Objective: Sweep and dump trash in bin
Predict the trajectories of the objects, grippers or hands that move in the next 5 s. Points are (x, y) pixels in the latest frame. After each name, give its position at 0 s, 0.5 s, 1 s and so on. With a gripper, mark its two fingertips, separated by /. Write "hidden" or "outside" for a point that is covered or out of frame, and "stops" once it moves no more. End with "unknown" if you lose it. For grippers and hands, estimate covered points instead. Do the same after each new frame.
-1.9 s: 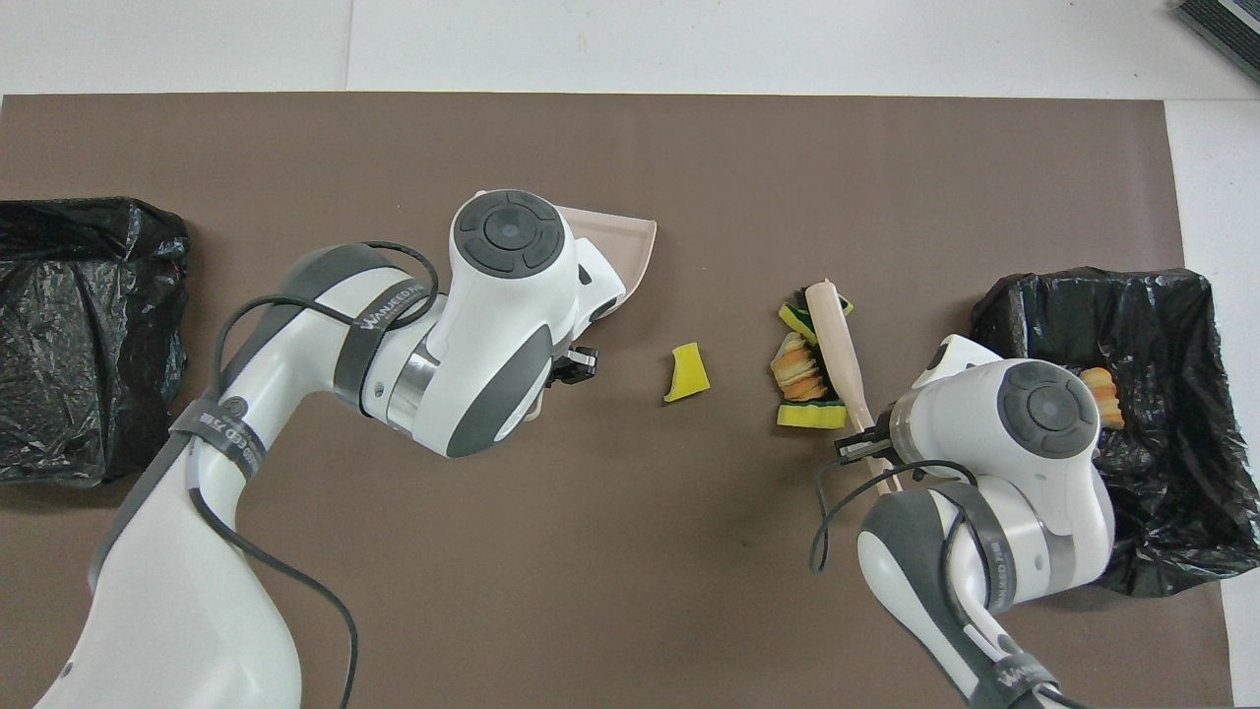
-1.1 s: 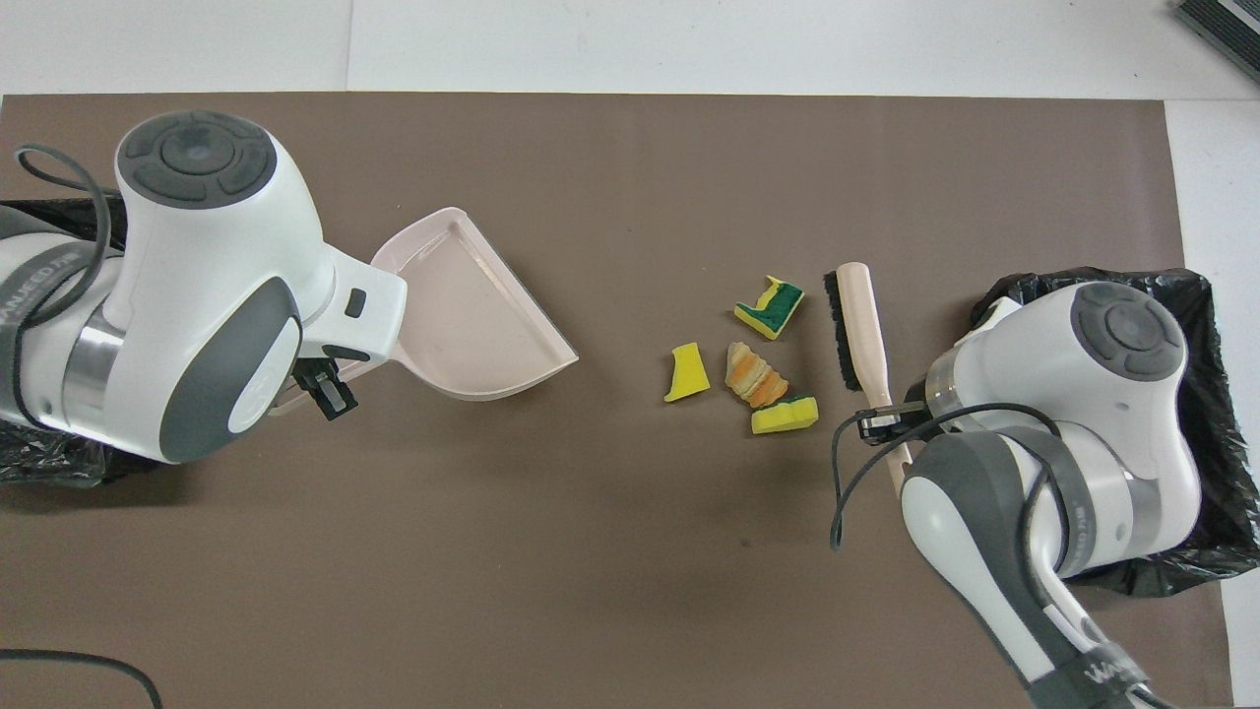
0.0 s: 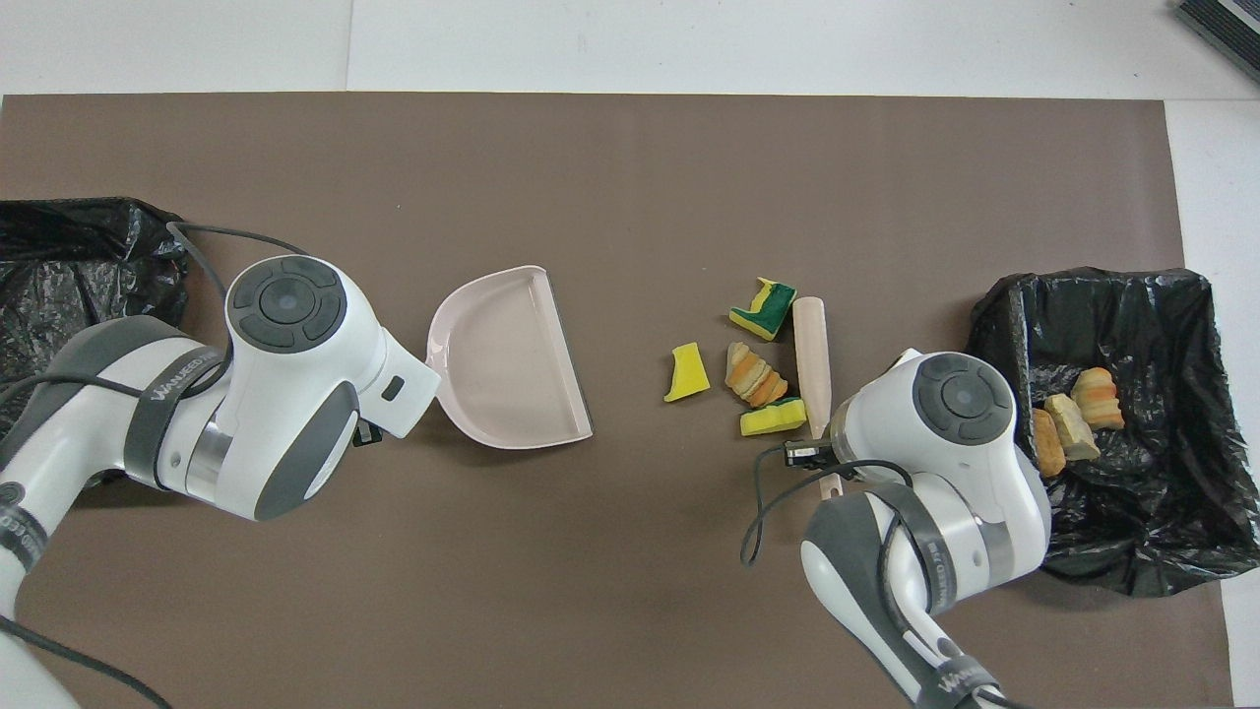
pale pink dustpan: (490, 364) (517, 378) (569, 388) (570, 372) (563, 348) (553, 345) (543, 354) (541, 355) (541, 356) (534, 353) (506, 343)
beige hand brush: (817, 394) (755, 394) (654, 403) (633, 434) (648, 457) (711, 434) (757, 377) (726, 348) (665, 362) (637, 381) (663, 367)
yellow sponge wedge: (687, 372) (666, 368) (560, 378) (551, 371) (539, 352) (524, 347) (511, 351) (510, 352) (510, 354) (503, 351) (476, 339)
oblong yellow sponge piece: (772, 418) (710, 416) (596, 391) (578, 397) (568, 381) (553, 377) (537, 384) (535, 385) (535, 388) (529, 384) (503, 373)
green and yellow sponge piece: (762, 307) (720, 309) (632, 311) (619, 317) (643, 292) (659, 276) (659, 276) (647, 281) (616, 293) (625, 290) (629, 287)
striped bread piece: (754, 374) (710, 367) (605, 357) (593, 352) (582, 328) (569, 323) (557, 332) (555, 334) (555, 336) (549, 332) (524, 317)
robot's left gripper: (370, 404)/(364, 379) (402, 414)/(397, 389) (461, 433)/(455, 409) (475, 433)/(467, 409) (467, 415)/(456, 393) (461, 417)/(449, 395) (429, 409)/(420, 385) (430, 409)/(421, 385) (430, 410)/(421, 386) (430, 411)/(421, 388) (386, 399)/(375, 375)
robot's right gripper: (827, 457)/(808, 458) (753, 457)/(733, 455) (654, 471)/(635, 467) (624, 507)/(603, 506) (668, 535)/(645, 534) (709, 533)/(686, 536) (792, 441)/(771, 446) (766, 382)/(746, 388) (708, 403)/(691, 414) (679, 449)/(661, 461) (718, 422)/(700, 432)

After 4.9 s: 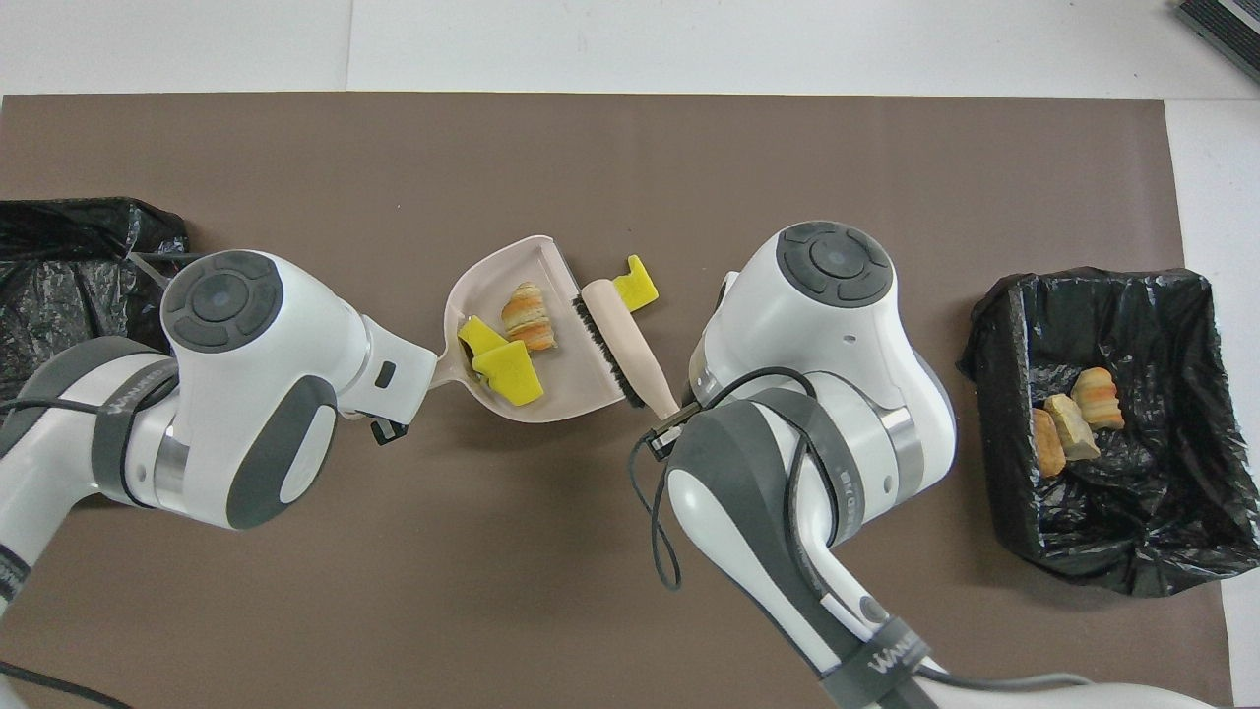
pale pink dustpan: (510, 343) (493, 343) (502, 352) (508, 353) (506, 349) (502, 333) (482, 321) (331, 306) (147, 335) (3, 376) (0, 422)
beige hand brush: (650, 378) (713, 324) (694, 338) (623, 375) (595, 427) (621, 451) (636, 513) (603, 563) (579, 578) (563, 585) (563, 585)
yellow sponge wedge: (480, 339) (461, 341) (468, 350) (476, 351) (475, 347) (471, 331) (448, 322) (299, 304) hidden hidden hidden
oblong yellow sponge piece: (508, 372) (487, 374) (496, 382) (502, 384) (500, 379) (500, 361) (480, 350) (327, 335) hidden hidden hidden
green and yellow sponge piece: (630, 286) (626, 291) (613, 301) (581, 314) (554, 376) (569, 347) (554, 332) (408, 319) (191, 343) (12, 372) (6, 392)
striped bread piece: (528, 317) (508, 319) (515, 328) (521, 331) (518, 324) (516, 306) (495, 293) (353, 277) hidden hidden hidden
robot's left gripper: (401, 402)/(391, 378) (375, 401)/(366, 377) (388, 409)/(379, 386) (398, 411)/(389, 389) (396, 409)/(387, 387) (401, 403)/(389, 381) (384, 395)/(372, 374) (209, 382)/(197, 358) outside outside outside
robot's right gripper: (696, 440)/(677, 450) (750, 377)/(733, 386) (732, 385)/(716, 395) (658, 434)/(641, 444) (639, 493)/(620, 503) (667, 536)/(644, 543) (663, 588)/(639, 591) (628, 650)/(605, 653) (587, 655)/(562, 657) (650, 577)/(568, 584) (767, 479)/(678, 501)

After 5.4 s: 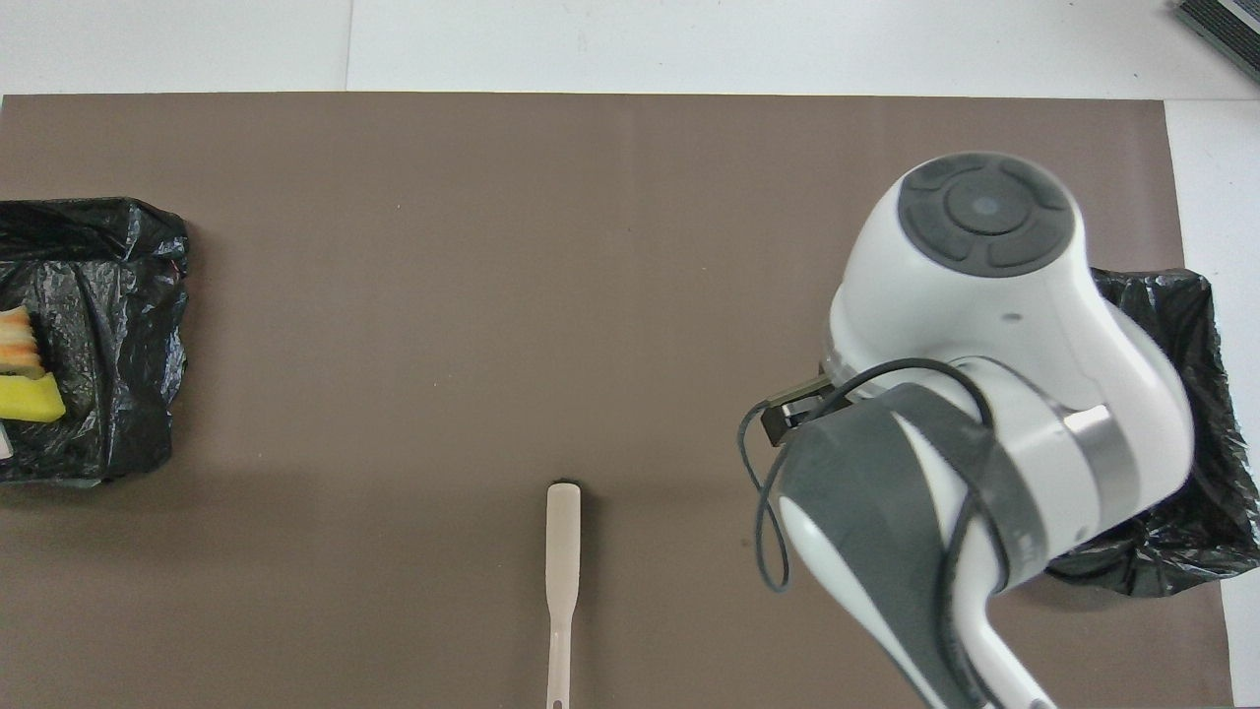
pale pink dustpan: (0, 441) hidden hidden hidden hidden (87, 295) (284, 291) (460, 288) (542, 287) (554, 289) (562, 293)
green and yellow sponge piece: (28, 398) (16, 415) (14, 418) (14, 420) (14, 420) (14, 420) hidden hidden (14, 420) stops
striped bread piece: (14, 343) (29, 333) (36, 330) (39, 329) (39, 329) hidden hidden hidden (39, 329) stops
robot's left gripper: outside outside outside outside outside outside (146, 427)/(118, 402) (423, 432)/(392, 422) (530, 404)/(503, 398) (544, 393)/(519, 390) (564, 396)/(539, 394)
robot's right gripper: (885, 397)/(796, 431) (1055, 325)/(963, 362) (1162, 296)/(1062, 320) (1175, 316)/(1069, 321) (1184, 322)/(1079, 329) stops

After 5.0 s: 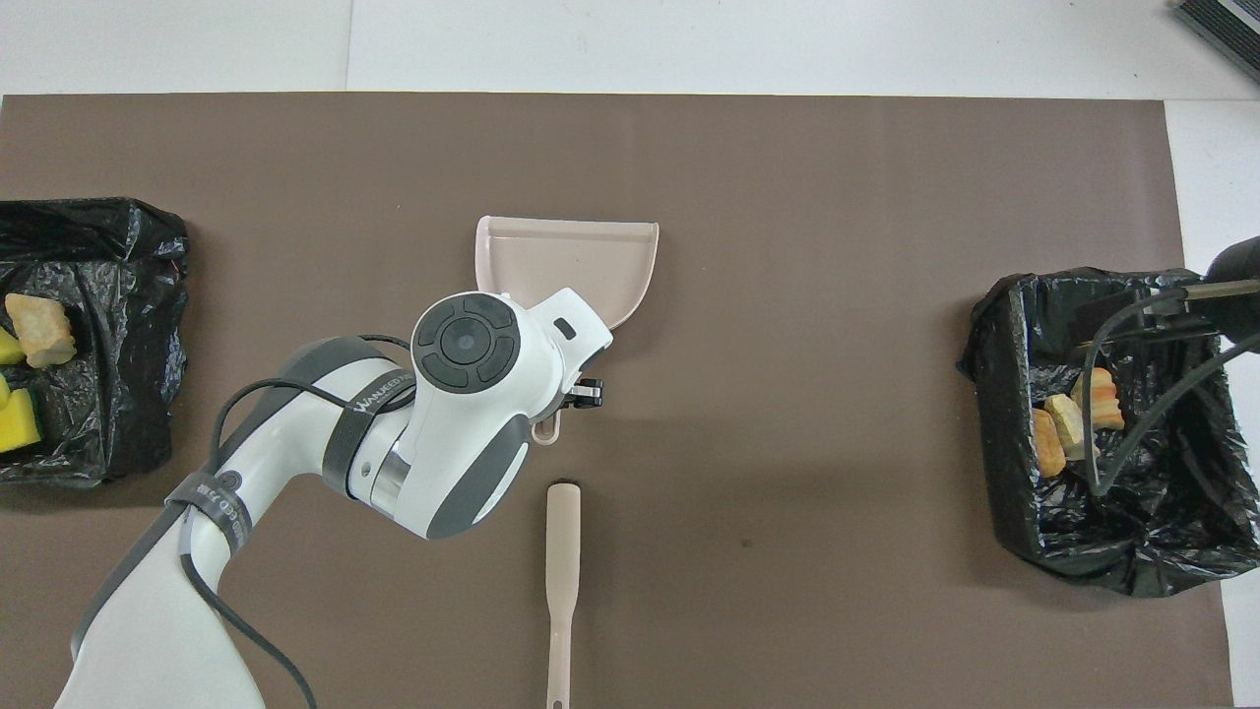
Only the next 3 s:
robot's left gripper: (564, 396)/(540, 394) (582, 397)/(520, 393) (540, 374)/(460, 372) (338, 354)/(253, 342) (206, 355)/(108, 343) (102, 367)/outside (107, 334)/outside

